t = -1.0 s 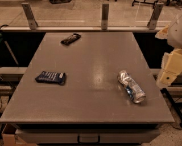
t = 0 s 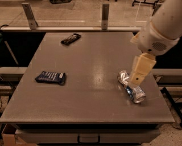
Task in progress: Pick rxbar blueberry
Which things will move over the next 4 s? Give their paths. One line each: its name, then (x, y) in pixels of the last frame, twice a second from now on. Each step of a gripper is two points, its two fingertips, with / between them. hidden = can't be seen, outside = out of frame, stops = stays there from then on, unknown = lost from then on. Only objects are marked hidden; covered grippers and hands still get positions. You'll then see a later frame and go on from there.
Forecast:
robot gripper: (132, 85)/(132, 41) (114, 86)/(115, 43) (97, 86)/(98, 45) (80, 87)/(83, 48) (66, 87)/(71, 53) (55, 88)/(61, 59) (50, 88)/(56, 67) (50, 85)/(53, 71) (51, 83)/(53, 71)

